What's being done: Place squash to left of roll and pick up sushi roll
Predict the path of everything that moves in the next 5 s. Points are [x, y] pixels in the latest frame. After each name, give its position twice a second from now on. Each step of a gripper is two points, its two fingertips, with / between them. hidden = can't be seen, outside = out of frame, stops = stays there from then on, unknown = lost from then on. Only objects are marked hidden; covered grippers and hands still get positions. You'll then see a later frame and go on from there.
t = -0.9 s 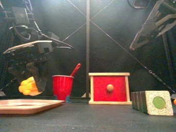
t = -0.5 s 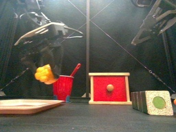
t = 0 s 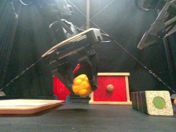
yellow toy squash: [82, 86] [87, 93] [91, 97] [91, 98] [94, 98] [99, 98] [103, 98] stops
left gripper: [74, 93]/[94, 90] [79, 101]/[99, 98] [81, 105]/[103, 103] [80, 104]/[103, 101] [80, 97]/[104, 94] [81, 88]/[103, 84] [78, 79]/[98, 73] [64, 69]/[79, 65] [57, 58]/[67, 52] [50, 53]/[56, 44] [49, 56]/[54, 46]
right gripper: [149, 33]/[139, 48] [150, 35]/[140, 50] [151, 37]/[141, 52] [151, 37]/[141, 52] [152, 38]/[141, 53] [153, 41]/[143, 56] [152, 44]/[144, 59] [142, 46]/[139, 60] [136, 44]/[141, 62] [134, 54]/[148, 71] [129, 78]/[146, 87]

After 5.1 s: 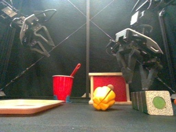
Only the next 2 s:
toy sushi roll: [151, 103] [151, 103] [153, 103] [156, 103] [155, 99]
left gripper: [49, 56]/[54, 47] [47, 59]/[53, 51] [47, 60]/[53, 51] stops
right gripper: [129, 83]/[145, 90] [133, 94]/[149, 97] [137, 101]/[152, 102] [139, 103]/[152, 104] [132, 94]/[147, 95]

